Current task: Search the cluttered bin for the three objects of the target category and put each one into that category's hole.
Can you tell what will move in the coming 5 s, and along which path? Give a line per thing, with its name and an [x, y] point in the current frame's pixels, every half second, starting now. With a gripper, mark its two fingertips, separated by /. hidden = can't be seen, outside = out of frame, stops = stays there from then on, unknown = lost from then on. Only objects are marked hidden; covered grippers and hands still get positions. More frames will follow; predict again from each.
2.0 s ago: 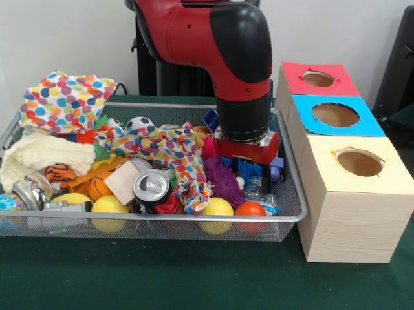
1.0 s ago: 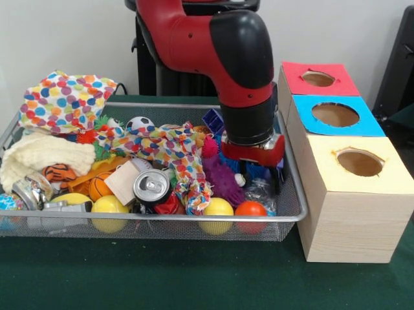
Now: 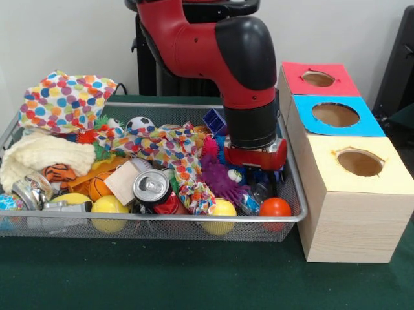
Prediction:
crushed clear plastic bottle: [255, 198] [261, 186] [271, 157] [277, 135] [283, 117] [290, 86] [291, 56] [303, 54] [317, 65] [328, 67] [345, 75]
smooth orange ball: [275, 214] [277, 212] [269, 211] [259, 215] [256, 218] [252, 218] stops
gripper: [265, 198]/[254, 197] [268, 188]/[258, 186] [278, 149]/[269, 149] [278, 137]/[269, 137] [282, 115]/[274, 115] [287, 77]/[279, 76] [290, 46]/[282, 45] [304, 46]/[297, 44] [318, 59]/[311, 56] [328, 60]/[321, 57] [348, 69]/[341, 67]

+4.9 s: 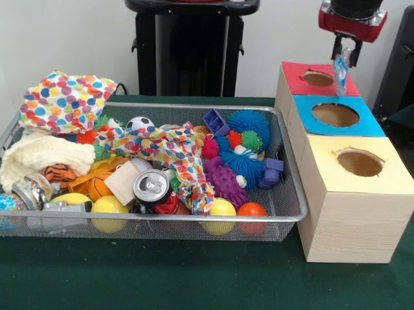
crushed clear plastic bottle: [342, 72] [359, 89] [368, 94] [368, 91] [357, 87] [342, 90] [326, 93] [319, 92] [323, 90] [333, 93] [340, 106]
gripper: [341, 64]/[334, 62] [359, 83]/[351, 81] [369, 92]/[361, 90] [369, 85]/[361, 83] [356, 79]/[348, 76] [342, 82]/[334, 80] [327, 87]/[320, 84] [320, 84]/[313, 81] [324, 83]/[317, 80] [331, 85]/[324, 82] [345, 90]/[324, 82]

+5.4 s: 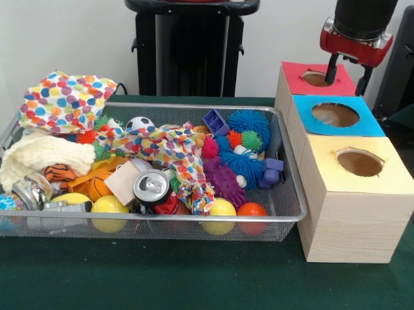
gripper: [349, 91]/[327, 84] [358, 94]/[335, 86] [358, 85]/[334, 78] [295, 76]/[272, 67] [207, 91]/[185, 81] [163, 107]/[142, 97] [129, 130]/[108, 120] [110, 165]/[89, 155] [95, 176]/[71, 166] [64, 167]/[37, 156] [61, 175]/[36, 163]

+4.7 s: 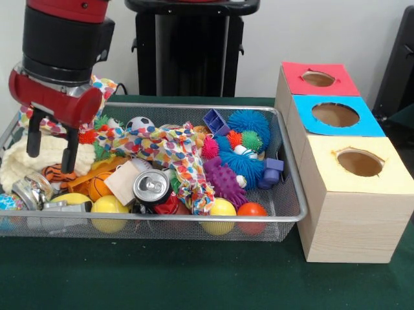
cream cloth: [43, 158] [43, 158] [43, 158] [43, 158] [43, 158] [43, 158] [43, 158] [43, 158] [43, 158] [41, 158] [48, 151]
polka-dot cloth: [66, 103] [66, 103] [66, 103] [66, 103] [66, 103] [66, 103] [66, 103] [66, 103] [67, 102] [68, 101] [75, 100]
gripper: [56, 169]/[30, 158] [70, 178]/[46, 166] [85, 183]/[63, 172] [75, 174]/[51, 162] [54, 169]/[31, 156] [33, 167]/[11, 153] [15, 159]/outside [22, 159]/[3, 147] [32, 158]/[14, 146] [25, 156]/[24, 155] [31, 152]/[31, 152]

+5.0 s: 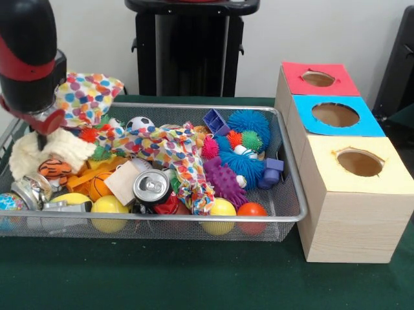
cream cloth: [49, 150] [75, 128] [101, 108] [118, 93] [143, 74] [158, 69] [158, 55] [168, 34] [194, 18] [217, 35] [244, 69]
polka-dot cloth: [76, 99] [90, 95] [100, 89] [105, 80] hidden hidden hidden hidden hidden hidden hidden
gripper: [32, 149]/[32, 149] [70, 112]/[70, 112] [109, 95]/[109, 95] [123, 80]/[123, 80] [144, 60]/[144, 60] [160, 51]/[160, 51] [157, 35]/[157, 35] [169, 5]/[169, 5] outside [220, 9]/[220, 9] [244, 49]/[244, 49]

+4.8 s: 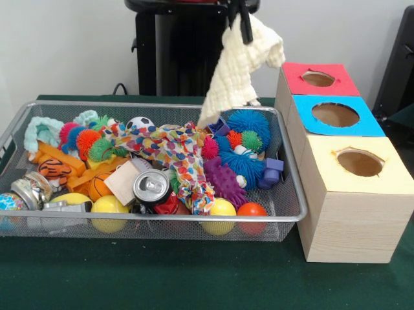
cream cloth: [239, 67] [255, 75] [248, 131] [247, 138] stops
gripper: [241, 45]/[241, 45] [253, 56]/[253, 56] [262, 57]/[240, 59] [263, 54]/[240, 57] [245, 60]/[221, 61] [216, 82]/[191, 82] [185, 101]/[159, 99] [163, 124]/[138, 120] [160, 165]/[138, 162] [158, 183]/[136, 179] [162, 162]/[141, 157]

